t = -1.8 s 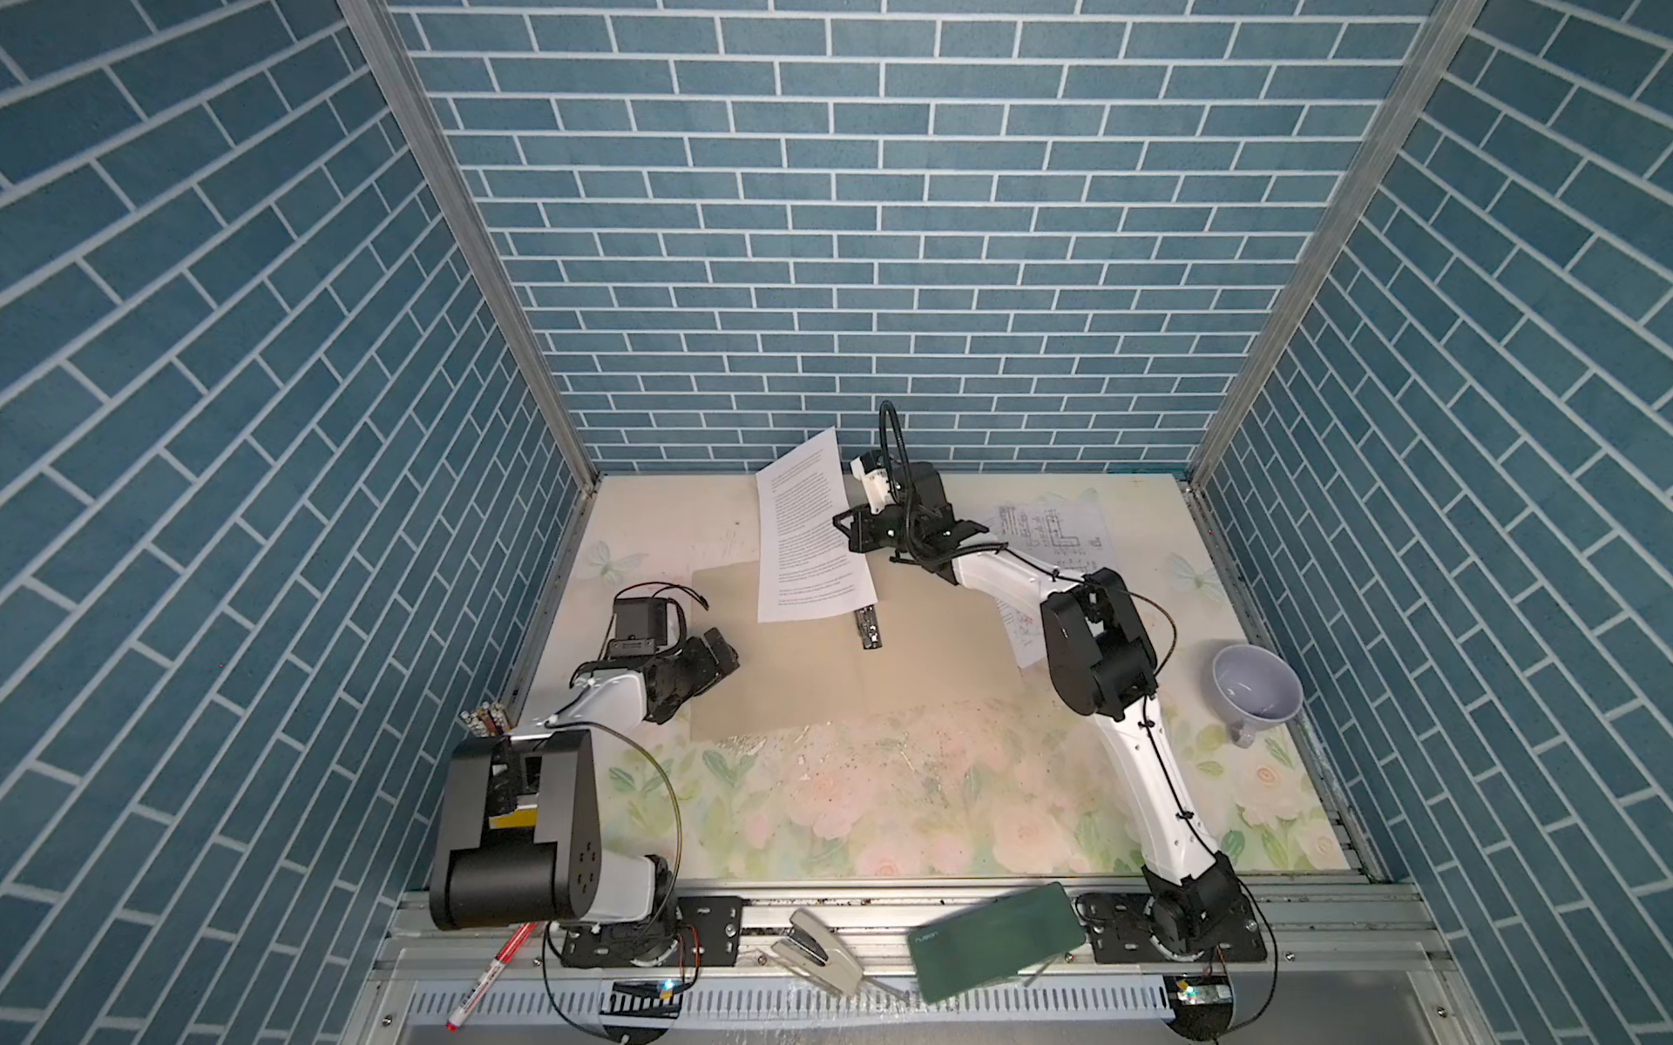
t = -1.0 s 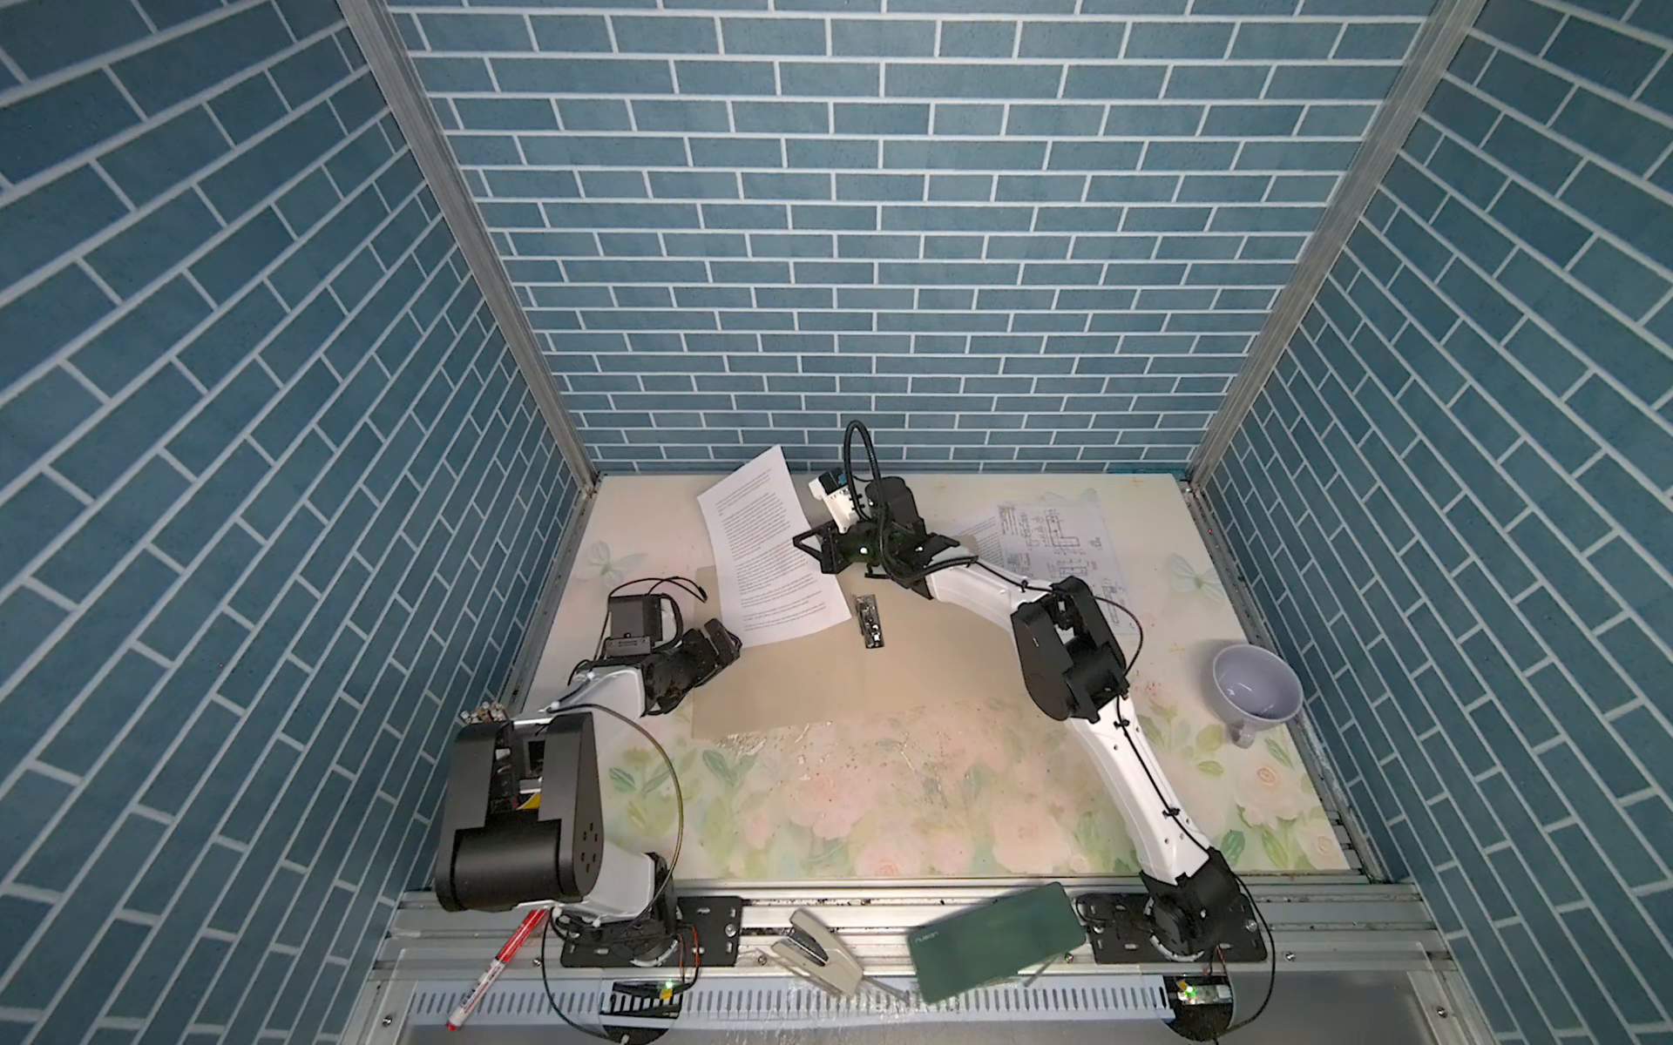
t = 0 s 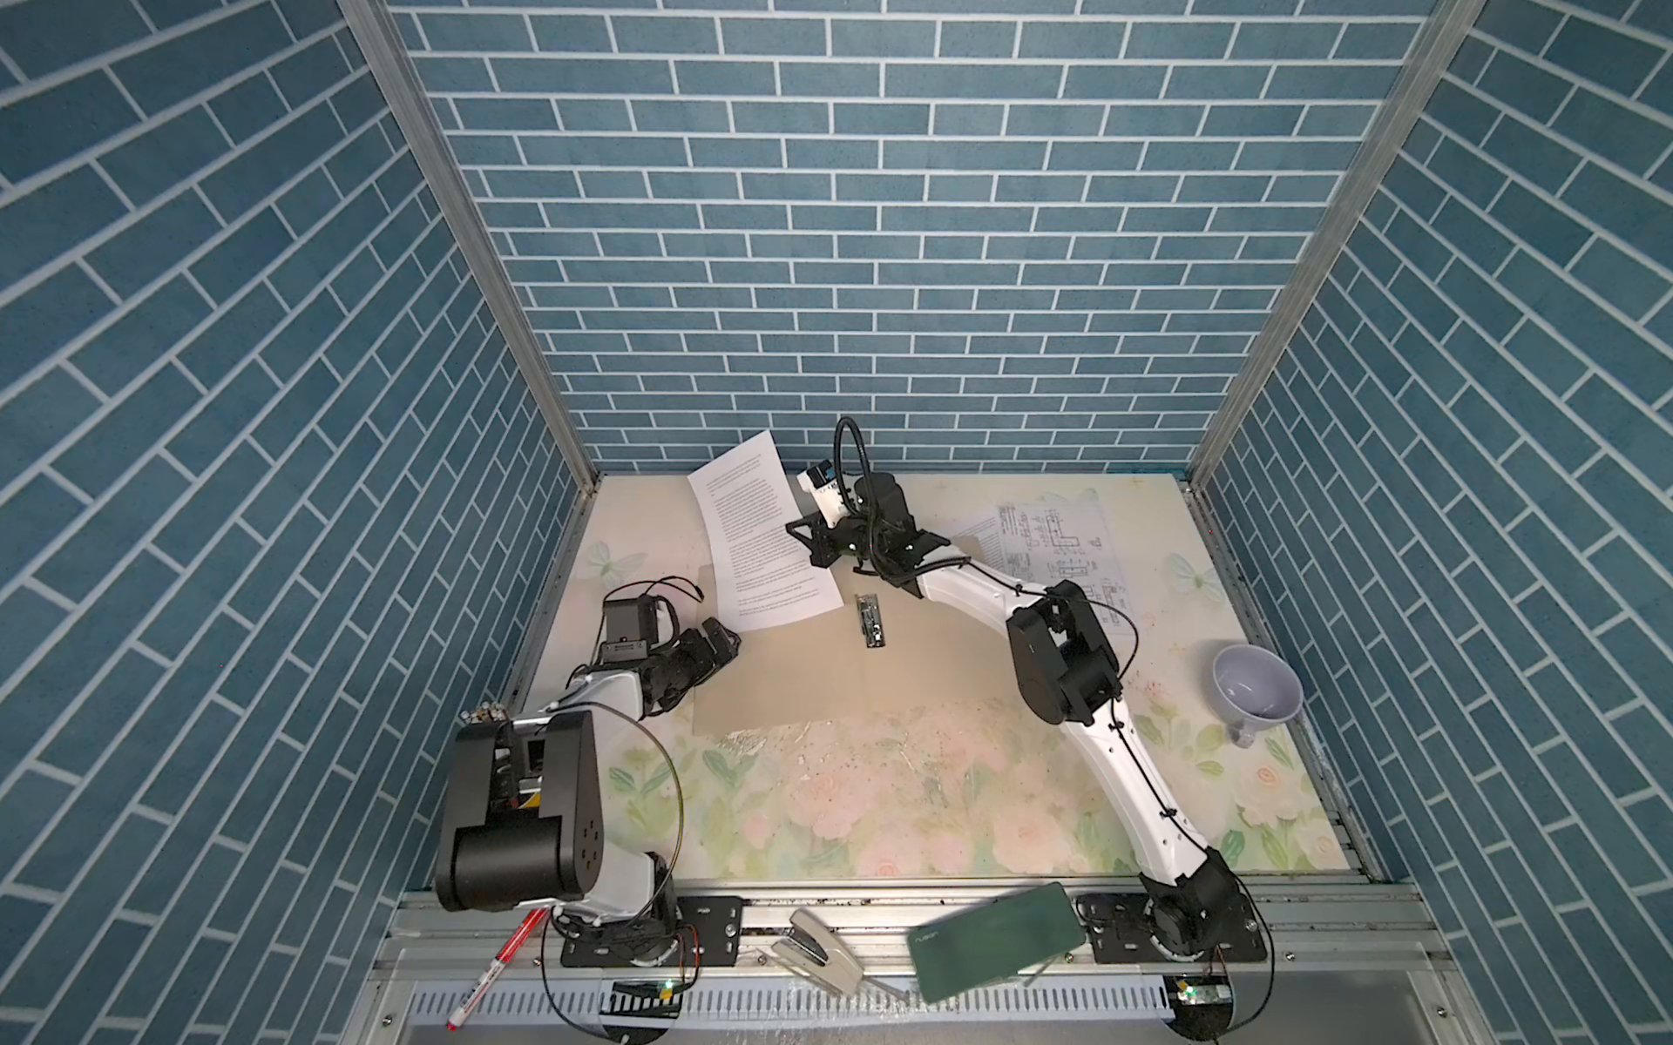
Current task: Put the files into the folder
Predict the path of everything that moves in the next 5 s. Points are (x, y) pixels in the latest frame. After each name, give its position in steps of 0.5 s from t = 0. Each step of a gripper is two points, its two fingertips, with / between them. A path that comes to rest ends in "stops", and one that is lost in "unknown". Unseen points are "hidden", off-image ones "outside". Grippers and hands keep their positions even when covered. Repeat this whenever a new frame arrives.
white printed text sheet: (761, 536) (753, 538) (758, 558) (764, 573) (771, 578) (779, 582) (780, 579) (781, 575) (789, 583) (789, 590) (784, 606)
robot's right gripper: (783, 528)/(783, 528) (774, 533)/(774, 532) (775, 554)/(776, 553) (783, 568)/(783, 567) (792, 570)/(792, 569) (804, 567)/(805, 567) (810, 564)/(810, 563) (804, 565)/(804, 565) (815, 572)/(815, 571) (814, 580)/(814, 580) (815, 595)/(815, 595)

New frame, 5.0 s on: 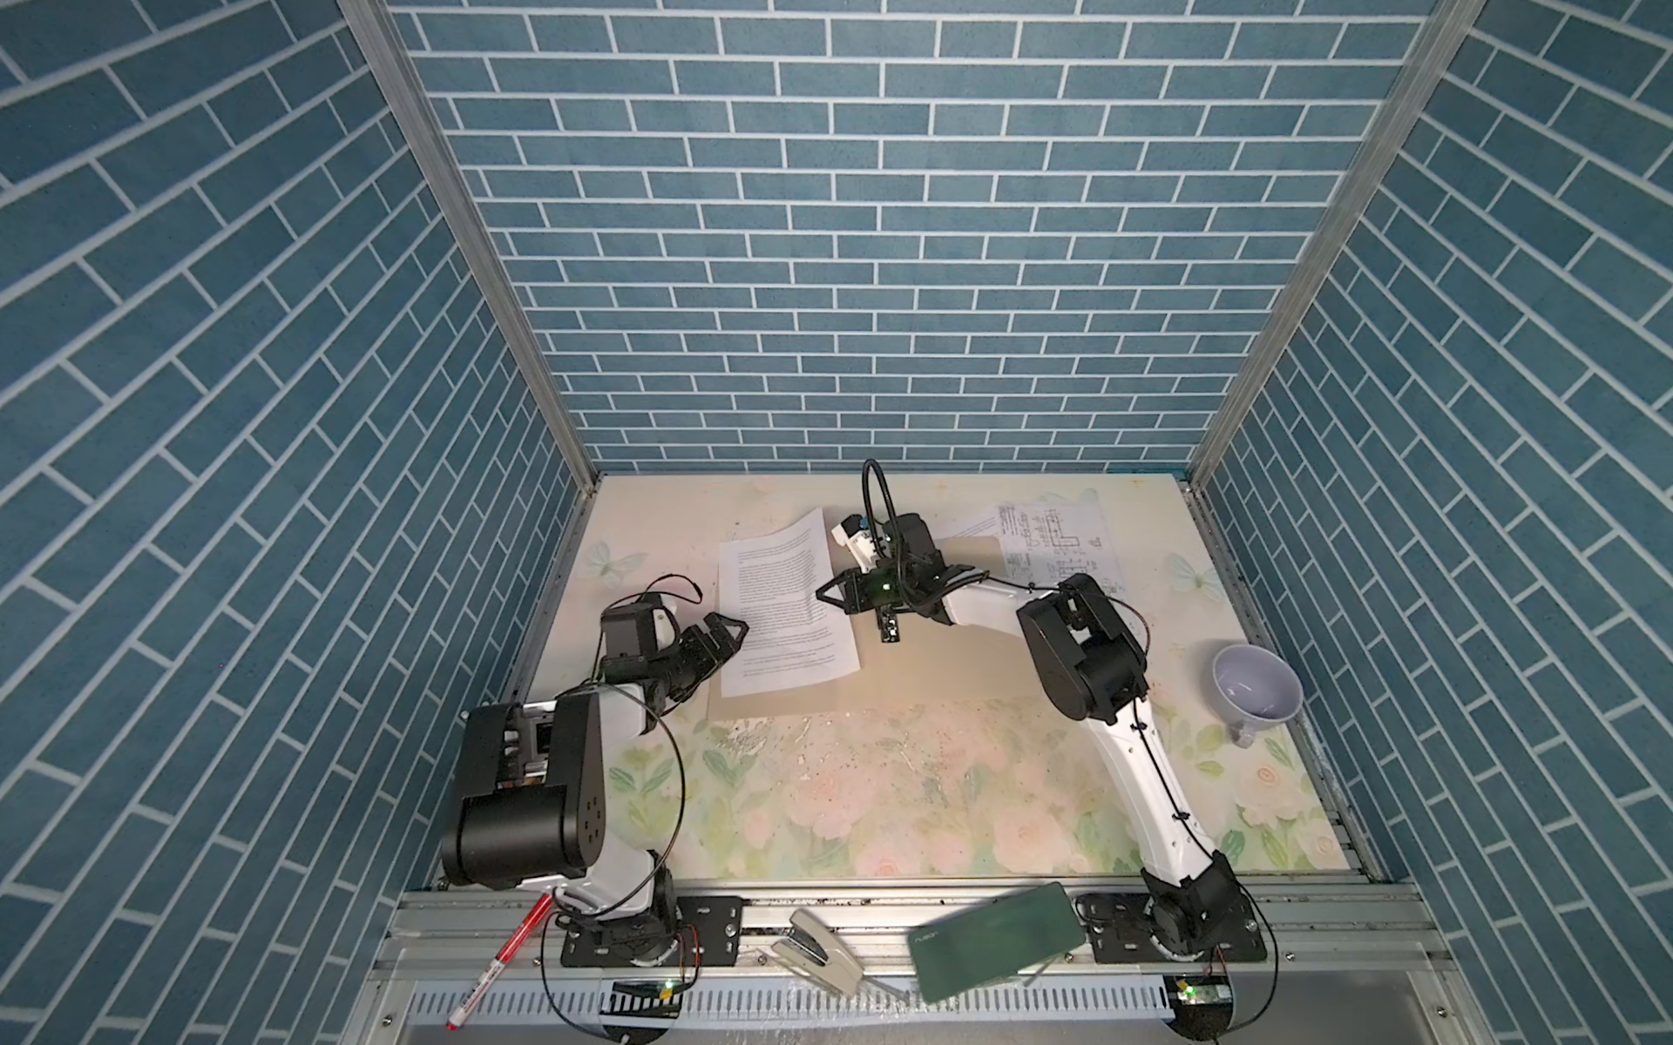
robot's left gripper: (712, 664)/(747, 629) (712, 663)/(747, 628) (712, 663)/(747, 629) (713, 663)/(747, 628) (713, 663)/(747, 628) (713, 663)/(747, 629) (713, 664)/(747, 629) (700, 687)/(739, 648) (741, 651)/(784, 626) (824, 614)/(851, 602) (850, 605)/(879, 594)
robot's right gripper: (815, 595)/(815, 595) (816, 602)/(817, 602) (821, 602)/(822, 602) (823, 609)/(824, 609) (824, 610)/(824, 610) (826, 620)/(826, 620) (824, 616)/(835, 616) (836, 576)/(853, 576) (884, 593)/(909, 594) (914, 600)/(935, 604) (924, 617)/(941, 622)

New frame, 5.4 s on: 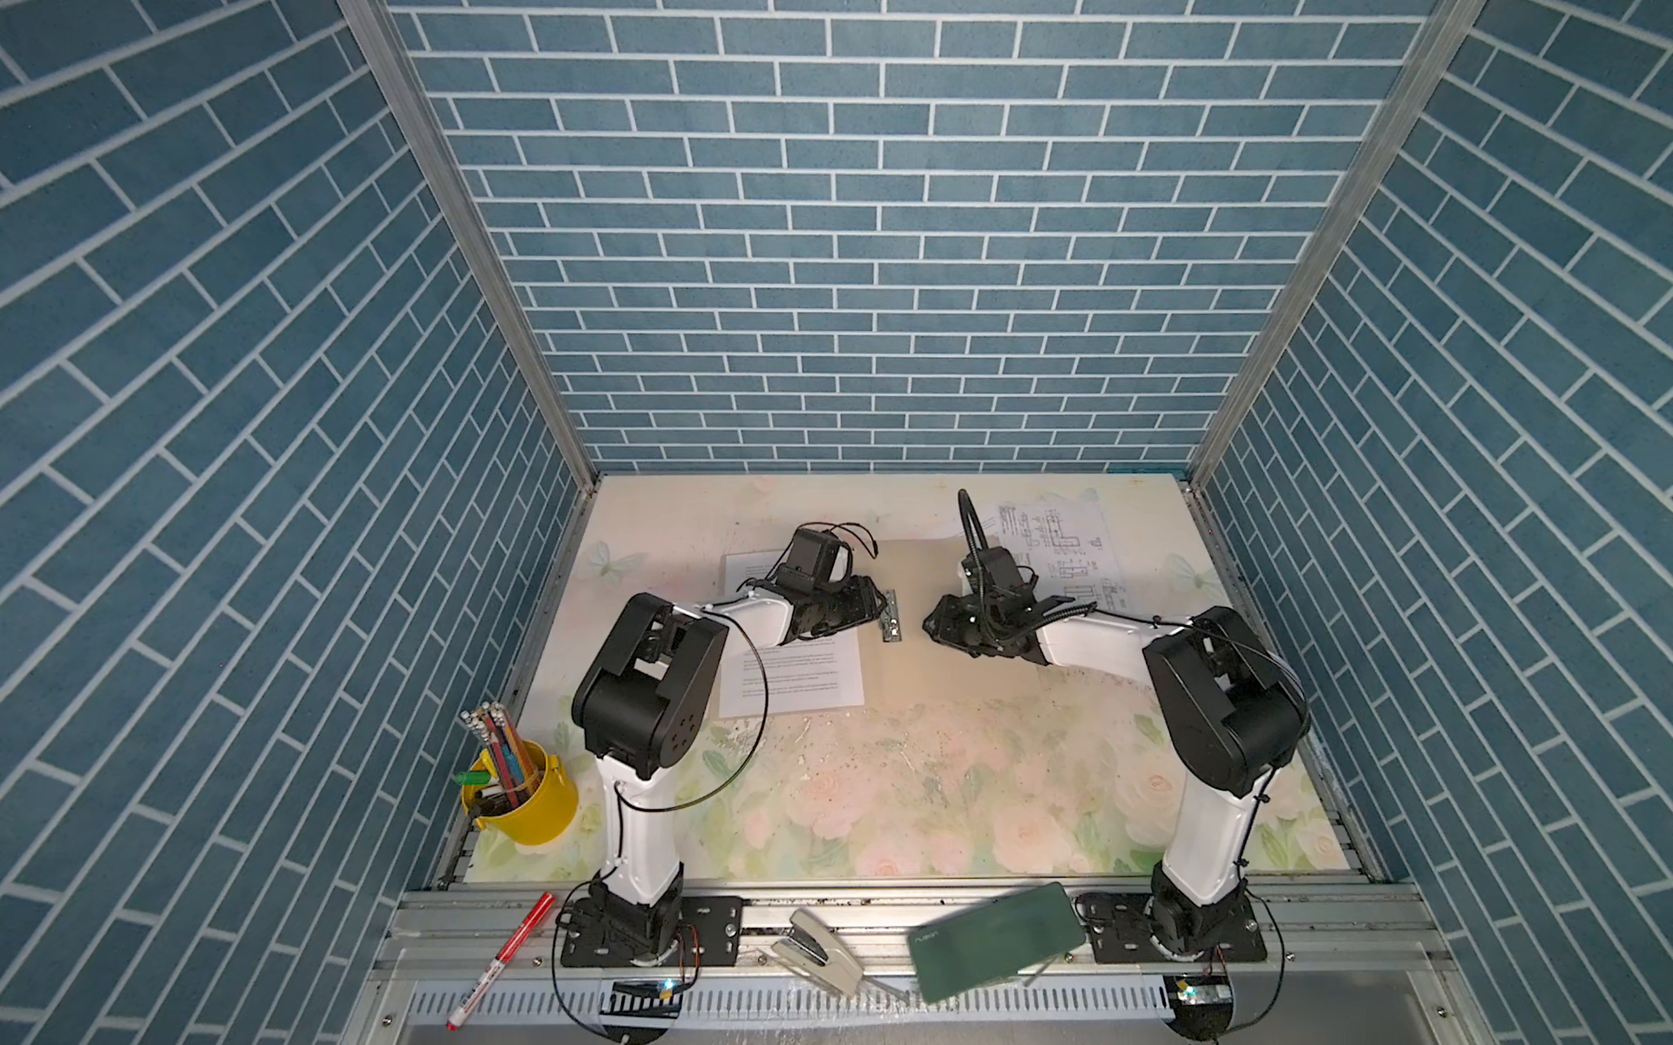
robot's right gripper: (924, 625)/(940, 630) (917, 630)/(922, 632) (904, 629)/(911, 632) (898, 641)/(904, 644) stops

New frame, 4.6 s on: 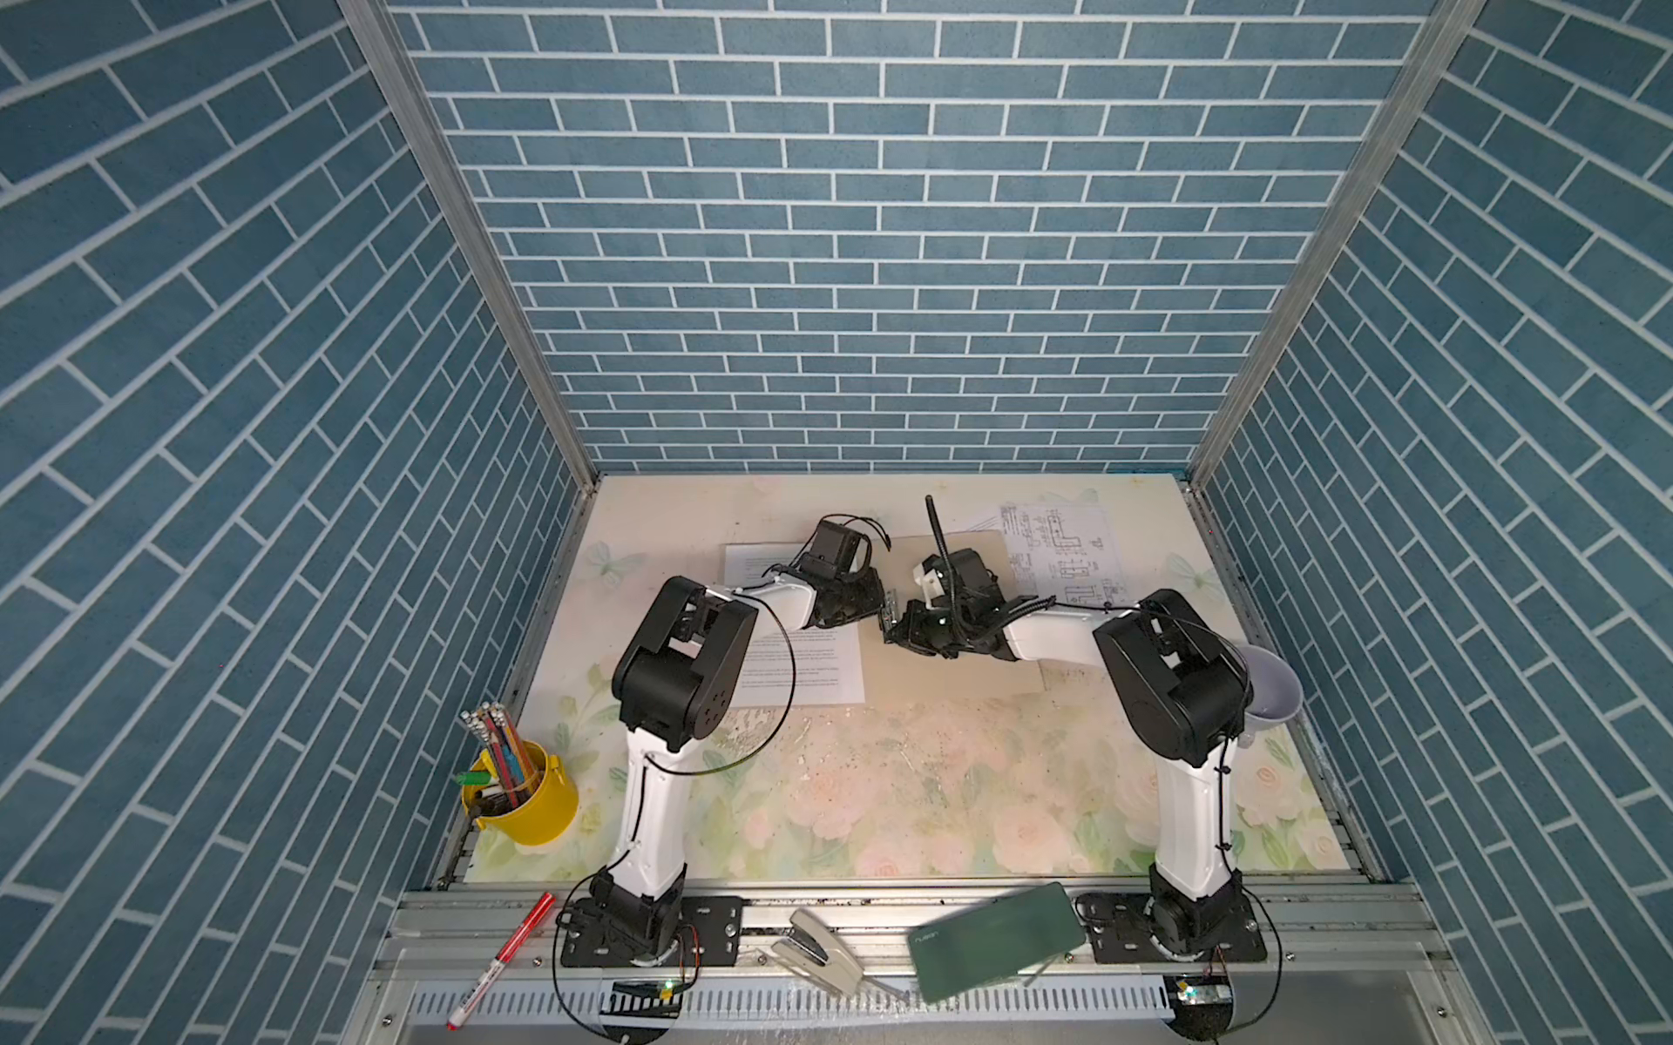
robot's right gripper: (893, 638)/(893, 638) (895, 637)/(896, 637) (896, 637)/(896, 637) (896, 637)/(896, 637) (899, 638)/(899, 638) (901, 636)/(902, 636) (899, 631)/(899, 632) (909, 627)/(910, 628) (930, 632)/(931, 633) (936, 629)/(942, 632) (940, 625)/(955, 633)

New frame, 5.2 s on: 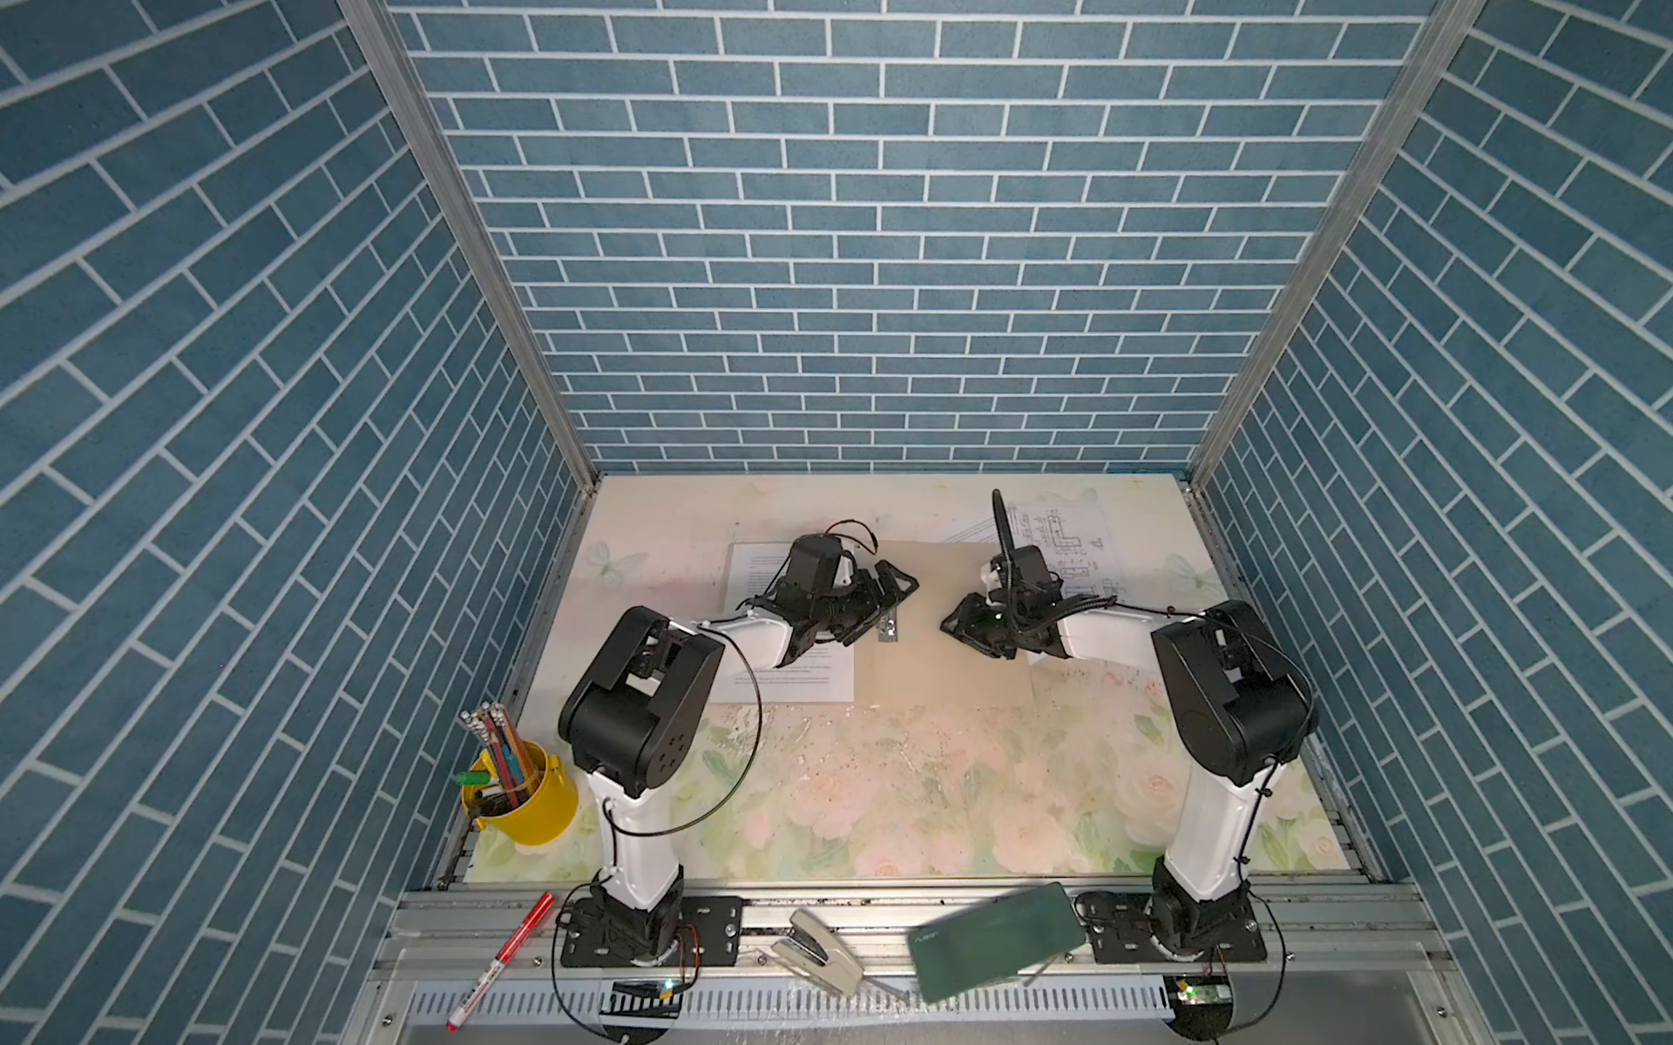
white printed text sheet: (787, 622) (787, 622) (784, 630) (784, 630) (784, 630) (784, 630) (779, 627) (750, 619) (729, 617) stops
tan folder with metal clip: (870, 622) (870, 622) (868, 622) (868, 622) (868, 622) (868, 622) (863, 622) (831, 617) (813, 614) stops
robot's left gripper: (880, 615)/(916, 584) (894, 589)/(927, 557) (882, 560)/(917, 531) (879, 552)/(917, 526) (862, 572)/(905, 549) (852, 587)/(897, 564) (845, 591)/(890, 569) (830, 592)/(877, 571) (821, 601)/(871, 582) (878, 600)/(925, 589) (937, 591)/(979, 580)
robot's right gripper: (943, 625)/(960, 634) (953, 624)/(976, 637) (974, 620)/(997, 634) (990, 617)/(1014, 630) (1006, 631)/(1031, 644) (1002, 634)/(1026, 647) (995, 634)/(1017, 646) (962, 634)/(982, 644) (956, 628)/(978, 638) (1021, 600)/(1048, 612) (1101, 601)/(1138, 625)

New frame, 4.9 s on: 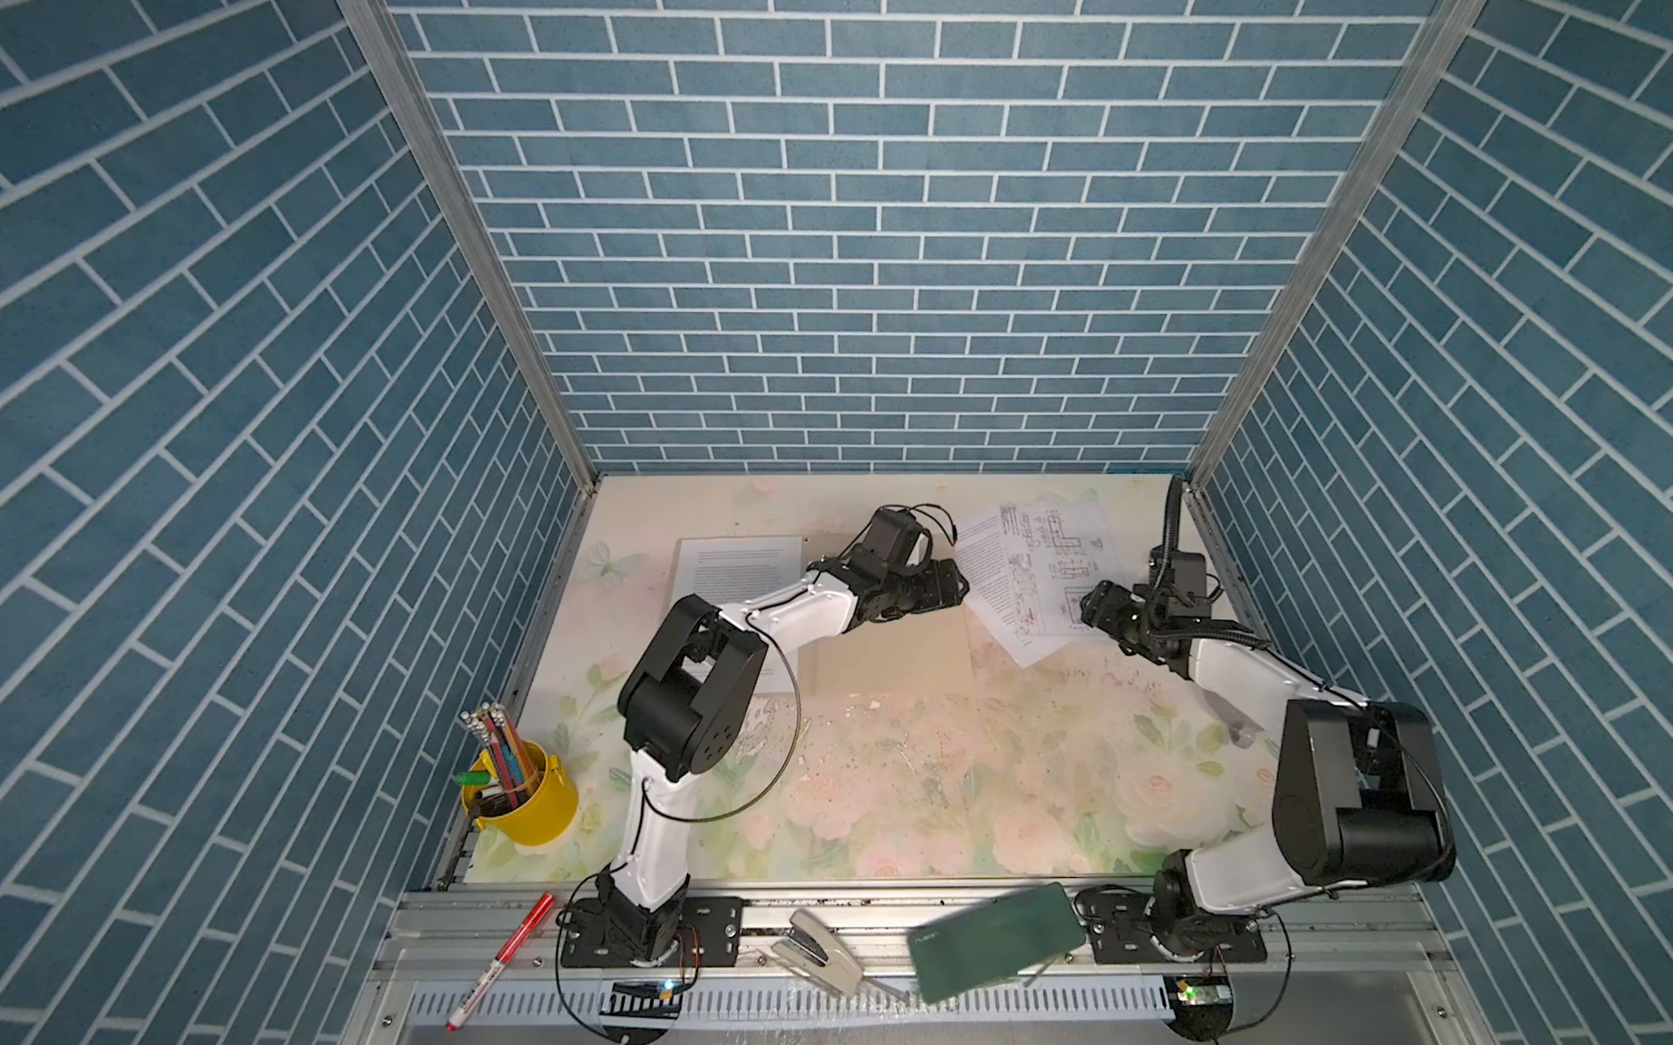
robot's left gripper: (925, 597)/(968, 586) (970, 572)/(1011, 562) (992, 579)/(1037, 571) (998, 585)/(1042, 576) (997, 589)/(1040, 582) (998, 593)/(1040, 588) (1002, 597)/(1044, 594) (997, 604)/(1040, 602) stops
robot's right gripper: (1085, 601)/(1121, 623) (1123, 604)/(1162, 634) (1117, 587)/(1151, 617) (1108, 593)/(1136, 620) (1114, 586)/(1146, 615) (1114, 560)/(1146, 588) (1102, 580)/(1131, 606) (1098, 596)/(1130, 622) (1111, 595)/(1150, 621) (1107, 607)/(1143, 633) (1103, 609)/(1138, 633)

